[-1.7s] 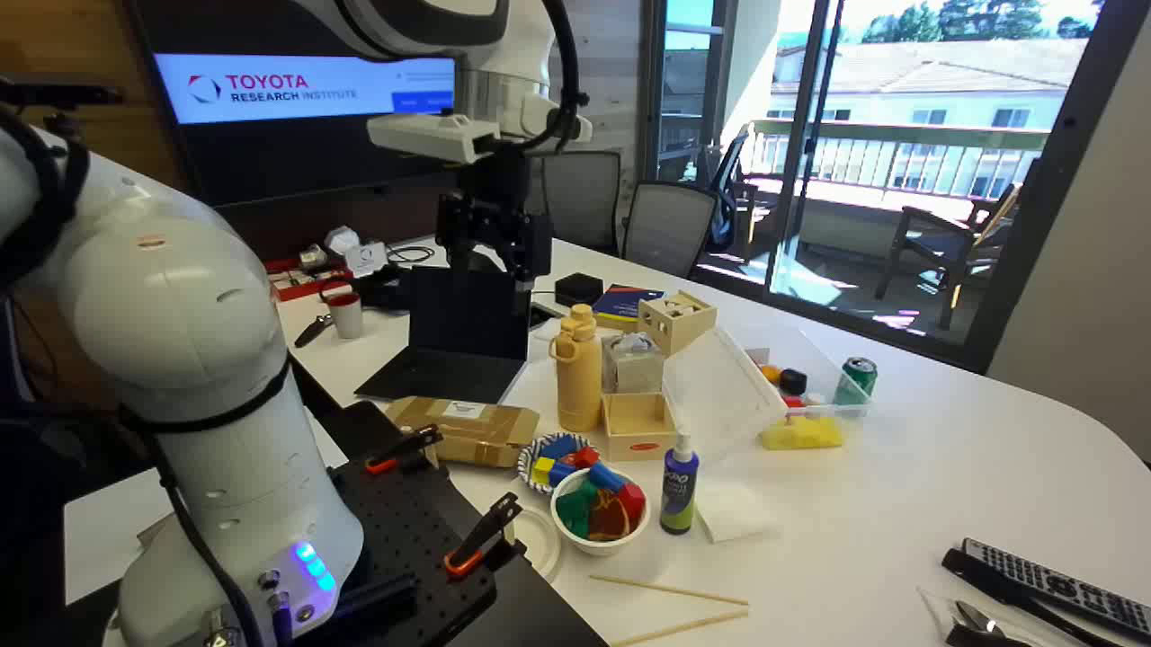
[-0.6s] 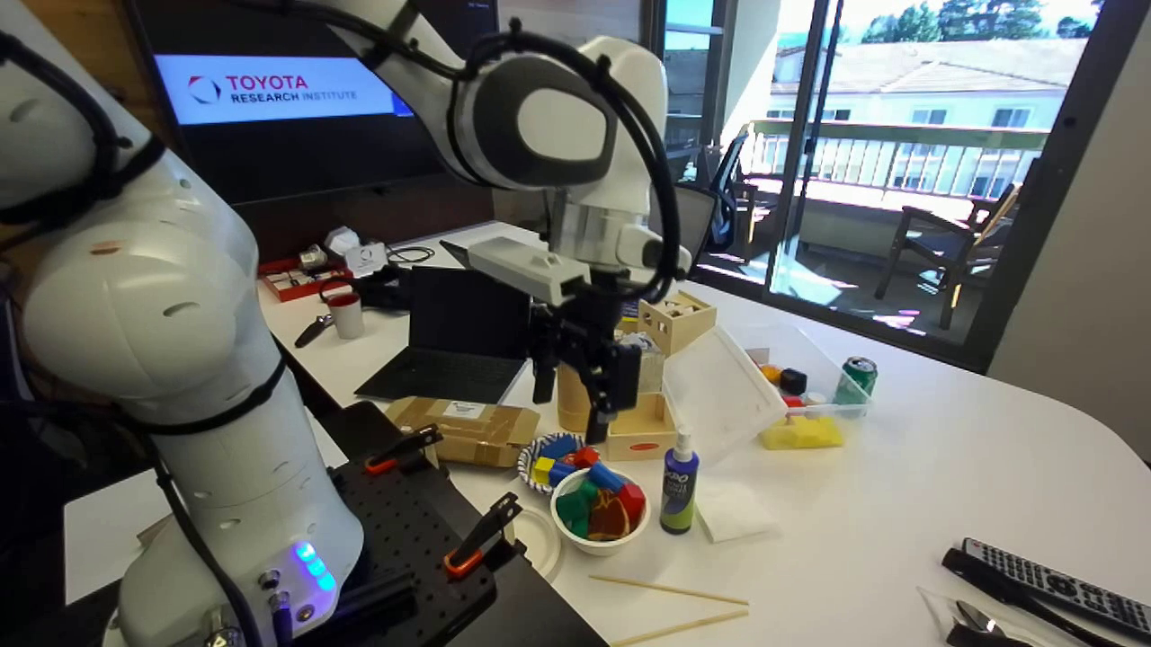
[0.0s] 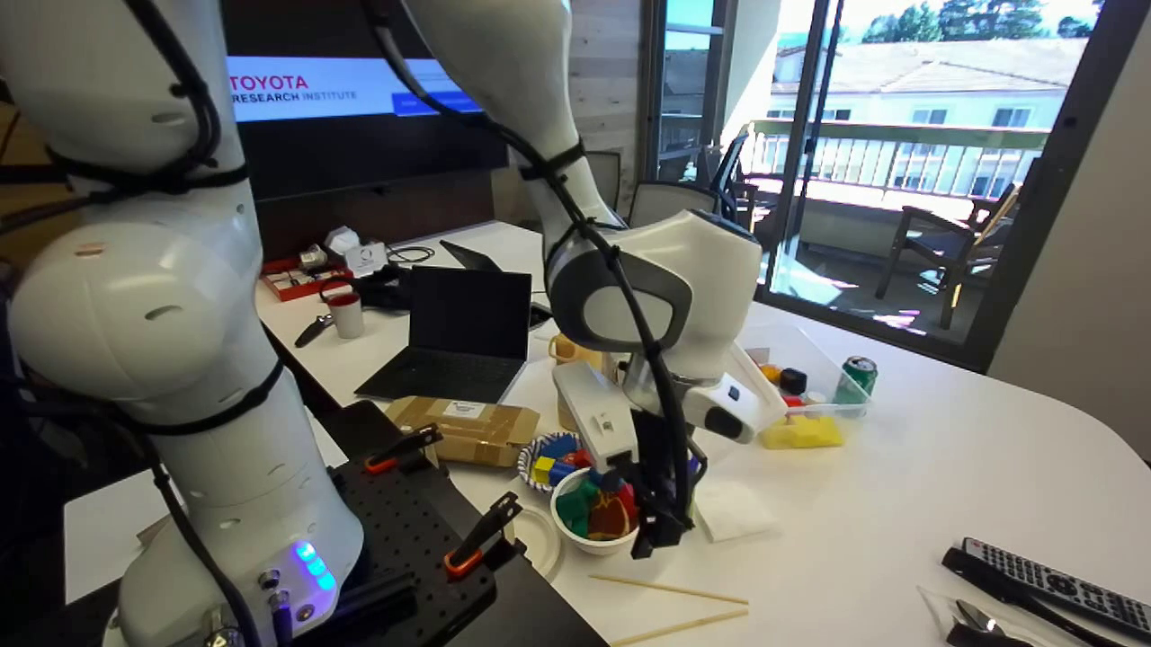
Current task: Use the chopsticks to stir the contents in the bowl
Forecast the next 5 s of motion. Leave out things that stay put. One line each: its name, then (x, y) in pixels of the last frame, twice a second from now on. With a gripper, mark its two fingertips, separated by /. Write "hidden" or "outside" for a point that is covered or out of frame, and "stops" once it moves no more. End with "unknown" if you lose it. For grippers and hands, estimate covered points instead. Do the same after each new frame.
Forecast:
wooden chopstick: (669, 589) (669, 589) (669, 592) (668, 599) (667, 606) (669, 615) (671, 625) (682, 576) (694, 527) (693, 493) (667, 491)
wooden chopstick: (676, 631) (676, 631) (676, 630) (674, 626) (673, 623) (673, 625) (674, 631) (685, 582) (695, 534) (692, 501) (665, 498)
gripper: (643, 554)/(611, 494) (721, 601)/(689, 540) (737, 626)/(704, 567) (744, 635)/(711, 575) (739, 625)/(720, 591) (735, 625)/(730, 615) (737, 628)/(733, 619) (766, 603)/(762, 594) (777, 548)/(774, 539) (762, 474)/(759, 467) (715, 471)/(713, 464)

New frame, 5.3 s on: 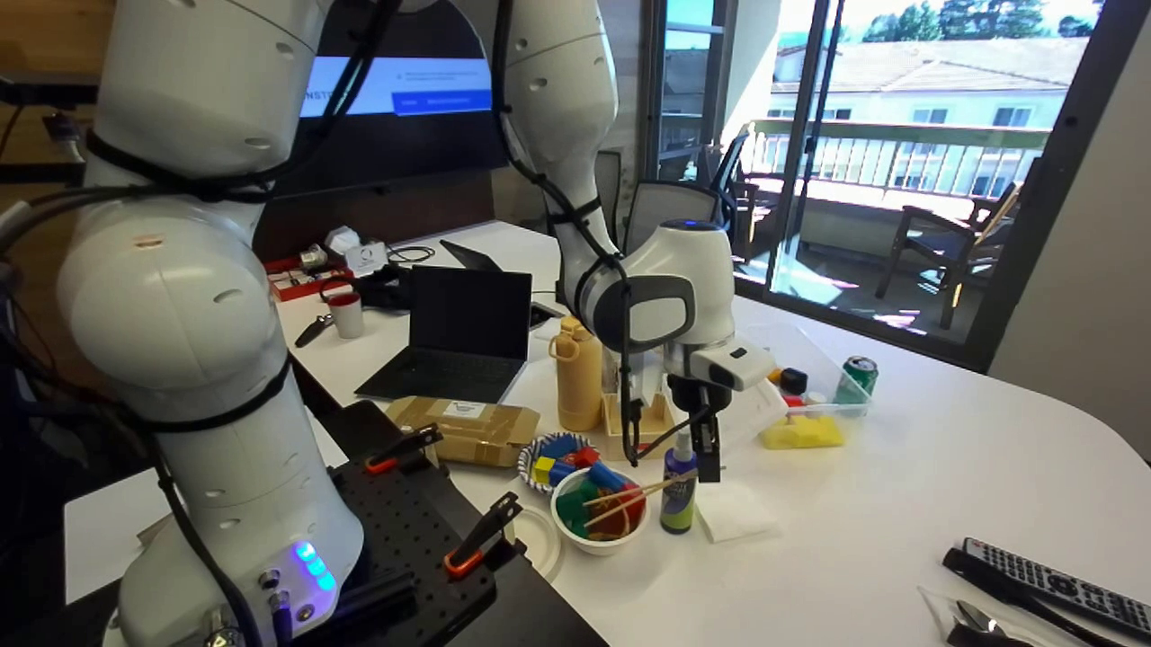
gripper: (709, 479)/(708, 473) (690, 489)/(689, 483) (686, 486)/(685, 480) (711, 489)/(711, 483) (691, 485)/(690, 479) (691, 469)/(690, 463) (703, 467)/(702, 461) (701, 479)/(700, 473) (680, 478)/(679, 472) (685, 463)/(684, 458) (705, 473)/(704, 467)

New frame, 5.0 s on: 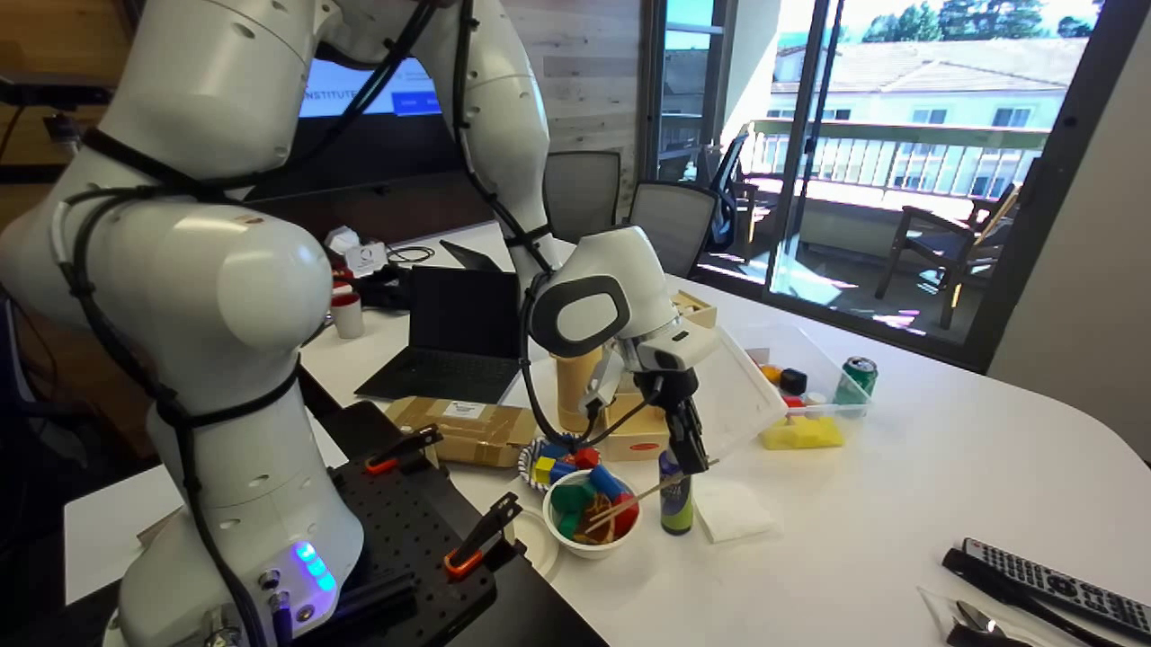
wooden chopstick: (653, 489) (643, 496) (637, 493) (653, 497) (684, 513) (710, 531) (721, 549) (732, 566) (715, 558) stops
wooden chopstick: (651, 492) (640, 501) (635, 496) (651, 499) (683, 516) (711, 535) (723, 552) (735, 570) (747, 626) (753, 645) (754, 645)
gripper: (705, 473)/(704, 467) (693, 482)/(693, 476) (683, 474)/(682, 468) (706, 478)/(706, 473) (740, 511)/(741, 504) (779, 526)/(780, 519) (792, 568)/(793, 561) (810, 602)/(811, 594) (812, 617)/(813, 610) (810, 623)/(813, 598) (820, 615)/(823, 565)

